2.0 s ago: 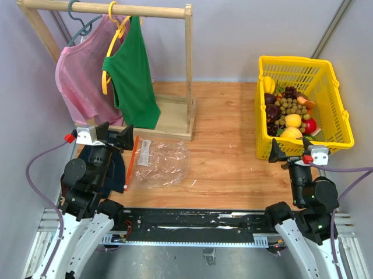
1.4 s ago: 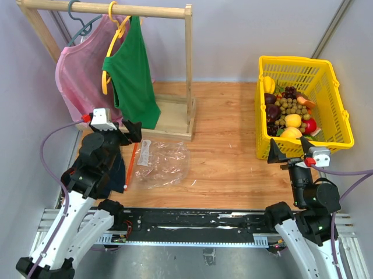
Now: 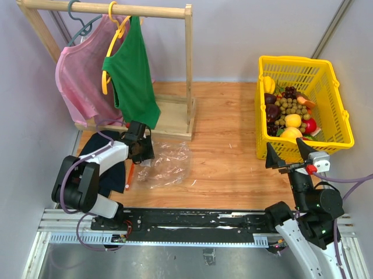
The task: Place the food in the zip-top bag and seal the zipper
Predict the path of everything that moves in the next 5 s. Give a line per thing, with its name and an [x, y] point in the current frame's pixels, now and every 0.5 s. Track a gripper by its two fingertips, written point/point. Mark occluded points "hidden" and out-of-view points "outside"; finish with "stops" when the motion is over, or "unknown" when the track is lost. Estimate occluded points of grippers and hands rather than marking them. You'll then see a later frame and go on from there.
clear zip-top bag with orange zipper: [160, 164] [164, 163] [170, 154] [176, 138] [180, 136] [184, 151] [187, 157] [188, 159] [194, 152] [205, 133] [209, 129]
robot's left gripper: [144, 160]/[153, 157] [151, 158]/[152, 158] [159, 149]/[159, 149] [168, 125]/[168, 125] [172, 117]/[172, 117] [184, 144]/[184, 144] [189, 151]/[189, 151] [191, 153]/[191, 153] [190, 151]/[190, 154] [193, 136]/[198, 148] [190, 129]/[206, 135]
robot's right gripper: [268, 141]/[296, 136] [263, 142]/[289, 135] [254, 137]/[278, 130] [239, 128]/[260, 118] [226, 125]/[245, 113] [214, 127]/[229, 115] [196, 138]/[205, 126] [193, 145]/[197, 139] [197, 141]/[198, 141] [213, 127]/[213, 127] [215, 129]/[215, 129]

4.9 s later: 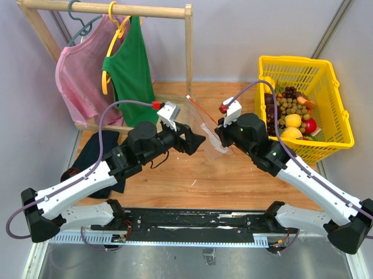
clear zip-top bag with orange zipper: [209, 129] [210, 131] [205, 133] [202, 136] [197, 137] [195, 145] [195, 142] [193, 139] [197, 139] [194, 138] [190, 138]
robot's left gripper: [190, 128]/[205, 136] [191, 131]/[209, 130] [197, 132]/[207, 131] [197, 134]/[202, 134] [190, 137]/[190, 137] [190, 141]/[190, 141] [184, 142]/[184, 142] [176, 138]/[179, 139] [185, 141]/[192, 141] [189, 144]/[192, 144] [176, 135]/[176, 135]
robot's right gripper: [215, 129]/[216, 129] [215, 132]/[215, 132] [213, 134]/[213, 134] [209, 136]/[210, 136] [214, 135]/[215, 135] [197, 140]/[202, 136] [209, 133]/[210, 133] [209, 136]/[210, 136] [207, 138]/[207, 138] [205, 139]/[205, 139] [205, 142]/[205, 142]

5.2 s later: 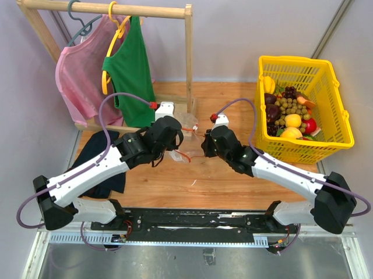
clear zip-top bag with orange zipper: [188, 138] [191, 142] [189, 145] [191, 145] [190, 139] [188, 137] stops
robot's left gripper: [173, 137]/[173, 137] [180, 144]/[180, 144] [190, 140]/[190, 140] [192, 142]/[192, 142] [186, 131]/[186, 131] [189, 135]/[189, 135] stops
robot's right gripper: [202, 144]/[203, 144] [204, 145]/[205, 145] [206, 141]/[212, 140] [212, 141]/[214, 141] [216, 141]/[217, 141] [210, 139]/[216, 137] [233, 123]/[248, 118] [276, 104]/[294, 100] [295, 101]/[309, 98] [300, 102]/[313, 100] [306, 99]/[312, 98]

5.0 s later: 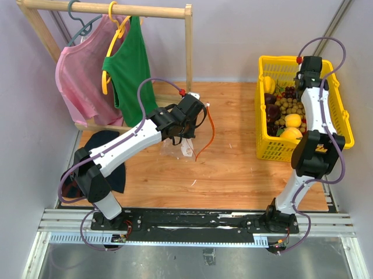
clear zip-top bag with orange zipper: [187, 137] [185, 135] [183, 134] [183, 134] [182, 134] [182, 134] [185, 136] [188, 138] [191, 140] [190, 143] [191, 145]
maroon and orange food slice: hidden hidden [301, 85] [274, 102] [247, 120] [220, 138] [212, 137] [204, 136] [197, 135] [193, 139] [193, 144]
robot's left gripper: [189, 132]/[189, 132] [186, 131]/[186, 131] [183, 130]/[183, 130] [180, 128]/[180, 128] [181, 128]/[181, 128] [181, 128]/[181, 128] [187, 132]/[187, 132] [195, 134]/[195, 134] [198, 136]/[198, 136] [199, 138]/[199, 138] [195, 140]/[195, 140]
robot's right gripper: [306, 99]/[312, 98] [323, 87]/[330, 87] [308, 93]/[314, 94] [269, 112]/[274, 113] [244, 131]/[247, 131] [229, 141]/[232, 142] [215, 134]/[219, 135] [206, 134]/[209, 135] [201, 133]/[204, 135] [197, 138]/[200, 140] [196, 147]/[203, 148]

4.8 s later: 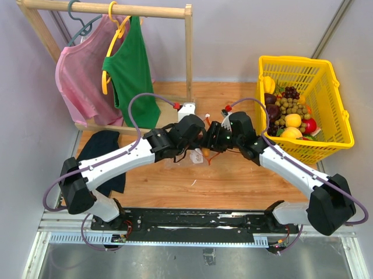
clear zip-top bag with orange zipper: [191, 145] [192, 145] [193, 144] [195, 143] [193, 141] [189, 142] [186, 143] [182, 143] [179, 143] [177, 143] [175, 144]
maroon and orange food slice: [192, 142] [195, 147] [196, 147] [197, 148] [195, 146] [192, 147] [189, 148] [185, 148] [181, 148] [178, 148] [177, 149]
robot's left gripper: [196, 139]/[196, 139] [196, 139]/[196, 139] [196, 139]/[196, 139] [195, 139]/[195, 139] [192, 136]/[192, 136] [186, 134]/[186, 134] [180, 142]/[181, 142] [171, 135]/[171, 135] [170, 133]/[170, 133] [174, 132]/[174, 132] [174, 133]/[174, 133]
robot's right gripper: [196, 144]/[202, 147] [198, 145]/[206, 146] [214, 143]/[223, 141] [213, 146]/[214, 146] [210, 129]/[210, 129] [208, 131]/[209, 131] [199, 139]/[199, 139] [205, 138]/[205, 138] [204, 135]/[212, 133] [246, 111]/[261, 110] [276, 101]/[298, 104]

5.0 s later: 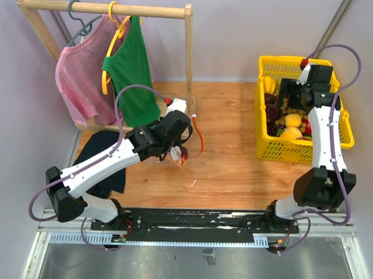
clear zip-top bag with orange zipper: [175, 144] [174, 142] [174, 142] [174, 142] [174, 142] [175, 143] [175, 143] [177, 143] [181, 142] [186, 141] [189, 140]
maroon and orange food slice: [177, 149] [175, 148] [175, 148] [175, 148] [175, 148] [176, 148] [176, 149] [178, 148] [183, 147] [187, 147] [190, 146]
dark red apple: [272, 112] [272, 112] [272, 112] [273, 113] [273, 113] [277, 112] [281, 112] [275, 114] [252, 121] [230, 128] [209, 136]
robot's left gripper: [174, 133]/[174, 133] [175, 132]/[175, 132] [175, 132]/[175, 132] [175, 132]/[175, 132] [176, 132]/[176, 132] [176, 132]/[176, 132] [176, 132]/[176, 132] [180, 132]/[180, 132] [187, 130]/[187, 130] [193, 130]/[193, 130] [195, 131]/[195, 131]
robot's right gripper: [277, 102]/[298, 104] [278, 107]/[299, 109] [265, 106]/[282, 109] [263, 107]/[279, 110] [265, 106]/[279, 109] [278, 100]/[294, 103] [280, 103]/[296, 106] [283, 97]/[299, 101] [267, 94]/[283, 96] [225, 111]/[238, 108] [204, 131]/[215, 128]

